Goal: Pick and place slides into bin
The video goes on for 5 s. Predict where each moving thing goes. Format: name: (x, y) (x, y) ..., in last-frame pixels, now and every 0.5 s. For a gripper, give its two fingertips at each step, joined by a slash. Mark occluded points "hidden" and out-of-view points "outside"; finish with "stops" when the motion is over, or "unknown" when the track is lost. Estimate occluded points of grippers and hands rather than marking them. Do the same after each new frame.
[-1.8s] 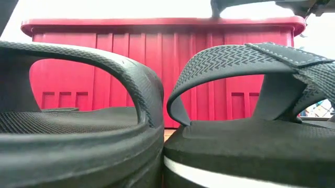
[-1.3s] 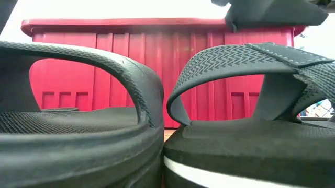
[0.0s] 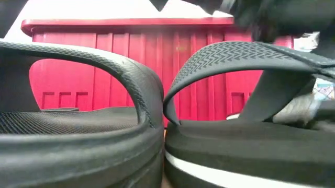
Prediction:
black flip-flop with white stripe: (296, 104) hidden hidden hidden (150, 17) hidden hidden hidden hidden hidden hidden
left gripper: (334, 57)/(327, 76) outside outside outside (149, 12)/(146, 16) (153, 35)/(149, 37) (153, 51)/(147, 54) (147, 62)/(142, 65) (143, 65)/(138, 68) (141, 65)/(136, 68) (144, 64)/(135, 69)
right gripper: (276, 8)/(279, 10) (276, 8)/(279, 11) (275, 9)/(278, 12) (273, 7)/(276, 10) (271, 7)/(274, 10) (269, 12)/(273, 14) (269, 14)/(272, 16) stops

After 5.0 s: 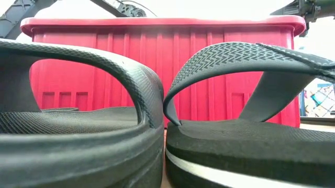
left gripper: (144, 64)/(135, 69) (147, 50)/(136, 55) outside outside outside outside outside outside outside outside outside
right gripper: (269, 15)/(272, 17) (269, 15)/(272, 17) (269, 15)/(272, 17) (270, 9)/(273, 12) (270, 9)/(272, 11) (269, 12)/(272, 14) (276, 0)/(279, 1) outside outside outside outside

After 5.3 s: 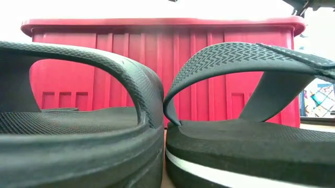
black flip-flop with white stripe: (254, 127) (254, 127) (254, 127) (254, 127) (254, 127) (254, 127) (256, 126) (238, 44) hidden hidden (136, 22)
left gripper: outside outside outside outside outside (196, 21)/(218, 55) (209, 63)/(228, 94) outside outside outside (127, 16)/(123, 19)

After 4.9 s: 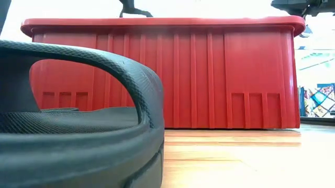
left gripper: (131, 9)/(127, 14) (121, 38)/(117, 41) (119, 51)/(114, 53) (115, 60)/(109, 63) (112, 65)/(107, 68) (112, 65)/(106, 68) (111, 65)/(105, 68) (104, 68)/(99, 70) (99, 69)/(94, 72) (100, 67)/(95, 70) (103, 63)/(98, 65)
right gripper: (271, 4)/(273, 7) (270, 10)/(272, 12) (269, 13)/(272, 16) stops

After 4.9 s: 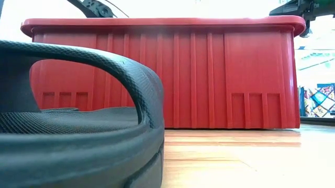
left gripper: (102, 63)/(97, 65) (105, 63)/(100, 65) (108, 63)/(103, 65) (114, 60)/(109, 63) (118, 57)/(113, 60) (118, 65)/(113, 68) (120, 60)/(113, 64) (123, 55)/(114, 60) outside outside outside
right gripper: (269, 13)/(272, 15) (269, 13)/(272, 15) (269, 13)/(272, 15) (269, 13)/(272, 15) (269, 13)/(272, 15) (269, 13)/(272, 15) (269, 14)/(272, 16) (269, 15)/(272, 17) (269, 9)/(272, 12) (270, 6)/(272, 9) outside

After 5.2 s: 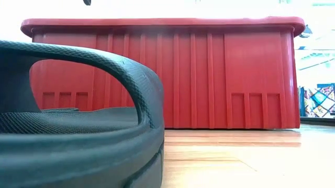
black rubber slide: (79, 125) (79, 125) (79, 125) (79, 125) (79, 125) (79, 125) (79, 126) (79, 127) (108, 104) (154, 65) (201, 27)
left gripper: outside outside (99, 0)/(96, 0) (102, 0)/(99, 1) (105, 1)/(102, 3) (108, 1)/(105, 4) stops
right gripper: outside outside outside outside outside outside outside (95, 42)/(90, 81) (120, 33)/(117, 66) (162, 19)/(161, 40) (203, 6)/(205, 14)

